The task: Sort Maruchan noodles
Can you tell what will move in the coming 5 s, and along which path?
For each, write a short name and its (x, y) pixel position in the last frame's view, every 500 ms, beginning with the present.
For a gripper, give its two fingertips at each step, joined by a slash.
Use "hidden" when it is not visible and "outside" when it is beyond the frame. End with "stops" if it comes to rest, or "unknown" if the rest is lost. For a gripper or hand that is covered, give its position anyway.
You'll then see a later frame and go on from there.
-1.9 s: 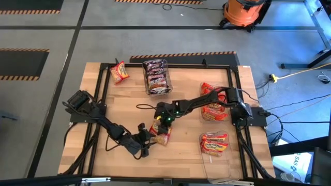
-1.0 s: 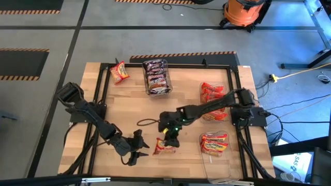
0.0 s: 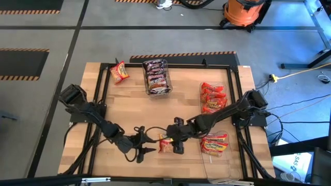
robot's left gripper: (156, 143)/(156, 150) (165, 152)/(165, 158) (157, 137)/(158, 143) (163, 143)/(163, 149) (159, 145)/(159, 151) (165, 143)/(166, 150) (162, 145)/(162, 151) stops
robot's right gripper: (170, 143)/(170, 135) (175, 134)/(176, 125) (180, 143)/(181, 135) (174, 148)/(177, 142) (172, 147)/(176, 142) (172, 147)/(174, 142) (176, 145)/(180, 139) (171, 144)/(175, 140) (166, 147)/(170, 143) (164, 148)/(168, 145) (163, 145)/(167, 142)

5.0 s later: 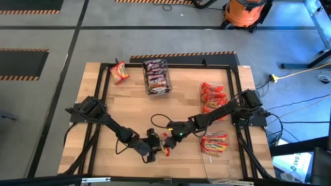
red and yellow Maruchan noodle packet: (166, 145) (167, 144) (168, 143) (169, 143) (169, 142) (171, 141) (169, 141) (179, 144) (200, 149) (215, 152) (216, 154)
robot's left gripper: (163, 143)/(163, 149) (163, 143)/(163, 150) (163, 143)/(163, 149) (163, 143)/(164, 149) (163, 142)/(164, 149) (164, 142)/(164, 149) (161, 145)/(161, 151) (156, 145)/(155, 152) stops
robot's right gripper: (163, 145)/(167, 142) (164, 147)/(169, 140) (169, 137)/(176, 129) (165, 143)/(171, 134) (166, 143)/(172, 134) (167, 146)/(173, 138) (167, 144)/(170, 141) (176, 149)/(177, 144) (205, 156)/(205, 151) (217, 158)/(218, 152) (213, 157)/(214, 151)

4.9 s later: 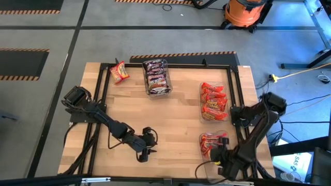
red and yellow Maruchan noodle packet: (119, 73) (119, 73) (119, 73) (119, 73) (119, 73) (119, 73) (119, 73) (119, 73) (119, 73) (122, 82) (127, 100)
robot's left gripper: (157, 145)/(157, 151) (157, 145)/(157, 151) (157, 145)/(157, 151) (157, 145)/(157, 151) (151, 135)/(151, 142) (140, 120)/(140, 126) (137, 102)/(140, 107) (117, 73)/(123, 76) (115, 70)/(119, 73) (119, 81)/(123, 85) (125, 99)/(128, 103)
robot's right gripper: (214, 158)/(215, 152) (213, 158)/(214, 148) (216, 160)/(216, 149) (204, 156)/(205, 146) (181, 143)/(183, 133) (168, 117)/(172, 109) (169, 118)/(172, 109) (168, 119)/(172, 111) stops

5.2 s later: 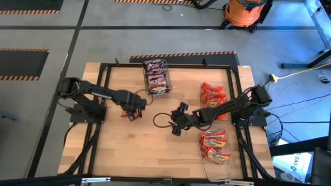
red and yellow Maruchan noodle packet: (130, 107) (141, 124) (151, 134) (151, 134) (151, 133) (151, 132) (150, 132) (148, 132) (148, 132) (153, 133) (177, 145)
robot's left gripper: (127, 106)/(130, 111) (139, 125)/(141, 130) (143, 131)/(144, 137) (140, 134)/(141, 141) (143, 136)/(144, 142) (144, 136)/(145, 142) (145, 136)/(146, 142) (145, 137)/(145, 143) (144, 137)/(144, 143) (141, 138)/(141, 144) (141, 139)/(141, 145)
robot's right gripper: (168, 121)/(171, 113) (168, 127)/(170, 119) (167, 137)/(170, 129) (159, 141)/(162, 135) (155, 136)/(159, 132) (155, 134)/(159, 130) (152, 134)/(156, 130) (147, 136)/(150, 131) (148, 134)/(149, 133) (154, 135)/(154, 133) (177, 146)/(177, 145)

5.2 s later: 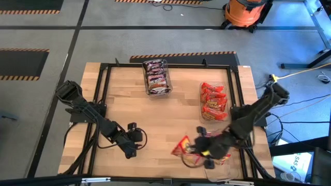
red and yellow Maruchan noodle packet: (187, 150) (208, 159) (218, 162) (217, 164) stops
robot's left gripper: (142, 139)/(142, 145) (144, 139)/(144, 146) (145, 138)/(145, 144) (145, 137)/(145, 144) (145, 138)/(146, 145) (144, 129)/(143, 133) (140, 109)/(139, 111) (133, 101)/(134, 102) (132, 100)/(132, 102) (130, 96)/(131, 97) (130, 96)/(131, 97)
robot's right gripper: (189, 152)/(189, 150) (215, 160)/(214, 159) (222, 164)/(222, 162) (217, 167)/(217, 165) (219, 169)/(218, 162) (193, 142)/(193, 137) (188, 115)/(188, 115) (205, 110)/(205, 109) (211, 113)/(210, 113) stops

